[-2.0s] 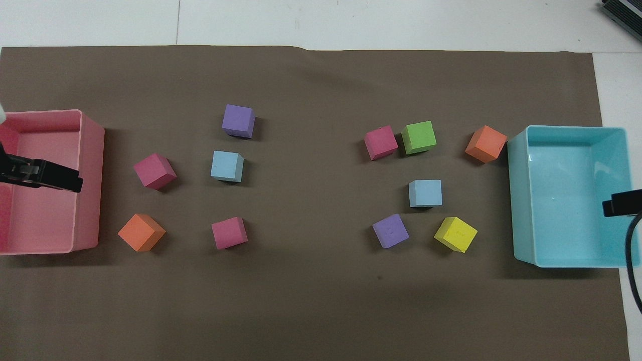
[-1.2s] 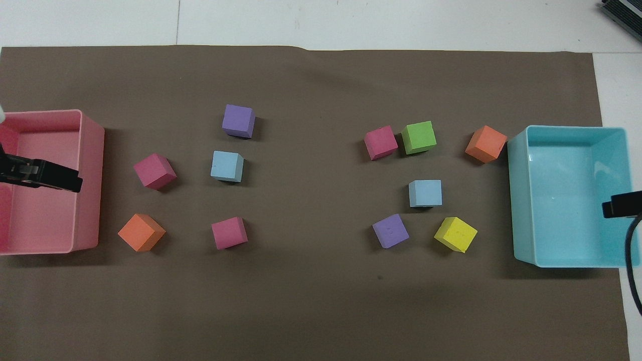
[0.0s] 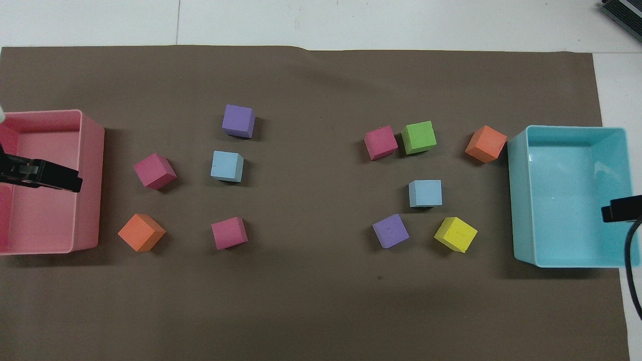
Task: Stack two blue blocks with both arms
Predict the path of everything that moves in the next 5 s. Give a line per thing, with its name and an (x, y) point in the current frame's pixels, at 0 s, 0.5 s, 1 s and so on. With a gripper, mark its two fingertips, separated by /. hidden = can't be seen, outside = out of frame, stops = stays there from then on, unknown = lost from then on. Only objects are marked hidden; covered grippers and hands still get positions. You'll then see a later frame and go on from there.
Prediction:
robot's right gripper: outside/(609, 214) outside/(598, 218) (629, 206)/(571, 209) (585, 193)/(532, 199) (524, 180)/(477, 184) (474, 179)/(434, 179) (456, 184)/(419, 184) (447, 193)/(412, 192) (442, 199)/(408, 197) stops

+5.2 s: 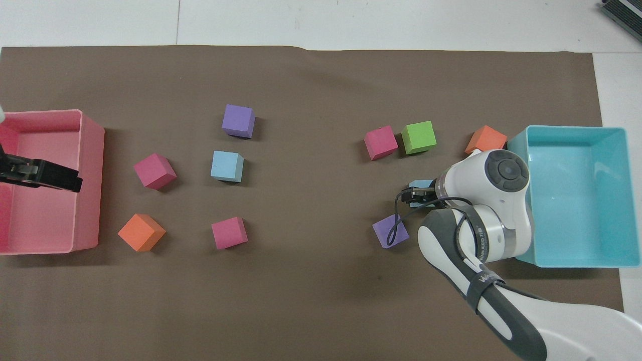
light blue block: (425, 194) (426, 193) (426, 186) (425, 177) (377, 181) hidden hidden hidden hidden hidden hidden
robot's left gripper: (73, 184)/(15, 177) (73, 184)/(15, 177) (73, 184)/(15, 177) (73, 184)/(15, 177) (73, 184)/(15, 177) (73, 184)/(15, 177) (73, 184)/(15, 177) (73, 184)/(15, 177) (73, 184)/(15, 177) (73, 184)/(15, 177) (75, 171)/(17, 164)
robot's right gripper: (441, 199)/(408, 198) (434, 199)/(412, 198) (439, 187)/(416, 186) (440, 184)/(414, 184) (388, 186)/(362, 185) (336, 200)/(312, 198) (322, 199)/(298, 197) (312, 199)/(289, 198) (316, 203)/(294, 203) (317, 204)/(294, 203) (326, 196)/(290, 197)

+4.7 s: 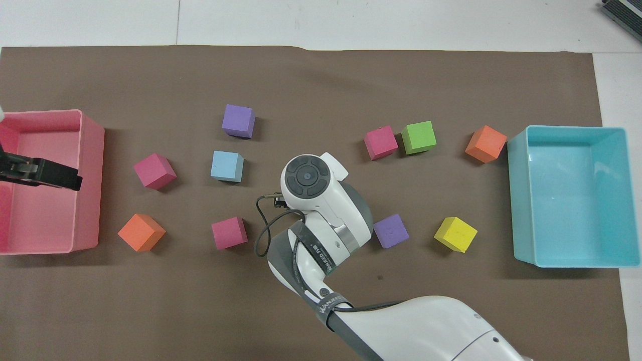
light blue block: (227, 166) (227, 166) (227, 166) (227, 166) (227, 166) (227, 166) (227, 166) (227, 166) (229, 166) (232, 163) (257, 164)
robot's left gripper: (73, 181)/(15, 175) (82, 163)/(24, 156) (153, 151)/(104, 143) (199, 162)/(156, 153) (235, 169)/(197, 161) (240, 166)/(204, 159) (243, 168)/(208, 162) (245, 172)/(211, 165) (240, 171)/(219, 167) (238, 166)/(217, 163) (269, 164)/(244, 165)
robot's right gripper: (323, 203)/(290, 203) (330, 191)/(292, 192) (354, 179)/(313, 176) (367, 178)/(328, 174) (362, 183)/(330, 182) (347, 192)/(338, 192) (338, 196)/(338, 196) stops

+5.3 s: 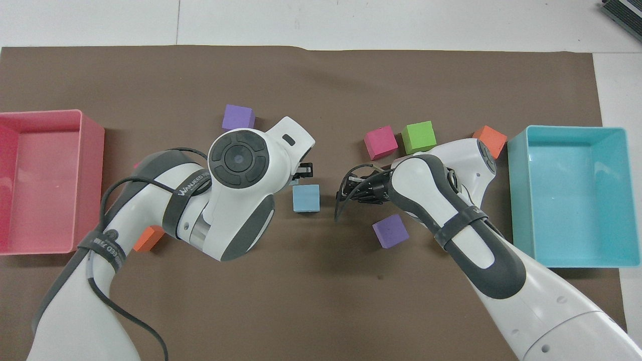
light blue block: (287, 169) hidden hidden hidden hidden hidden hidden hidden (306, 197) stops
robot's left gripper: (295, 171)/(271, 172) (313, 181)/(289, 182) (317, 193)/(294, 193) (315, 196)/(291, 196) (317, 197)/(292, 197) (320, 199)/(295, 199) (319, 198)/(294, 199) (319, 198)/(292, 198) (324, 196)/(286, 196) (287, 179)/(244, 180) (179, 182)/(130, 175)
robot's right gripper: (338, 196)/(338, 196) (338, 196)/(338, 196) (338, 196)/(338, 196) (338, 197)/(338, 196) (338, 196)/(338, 196) (338, 196)/(338, 196) (338, 196)/(338, 196) (338, 197)/(338, 196) (338, 197)/(337, 197) (338, 195)/(337, 195) (355, 188)/(346, 184)

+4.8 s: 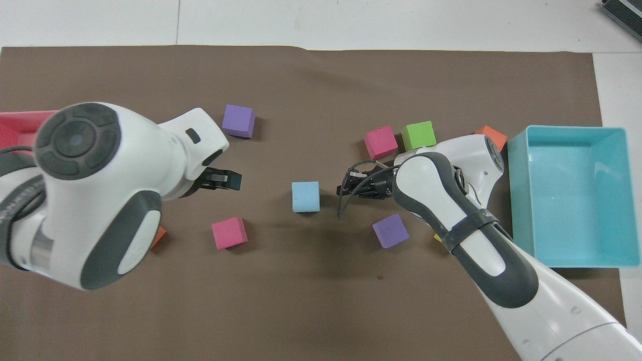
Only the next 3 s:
robot's left gripper: (222, 181)/(175, 176) (132, 178)/(79, 170) (73, 167)/(13, 159) (64, 178)/(5, 171) (64, 172)/(4, 165) (62, 168)/(2, 161) (61, 168)/(0, 161)
robot's right gripper: (339, 191)/(338, 190) (384, 182)/(360, 176) (440, 166)/(403, 166) (480, 152)/(438, 157) (561, 161)/(510, 161) (607, 178)/(552, 176) (638, 180)/(580, 184)

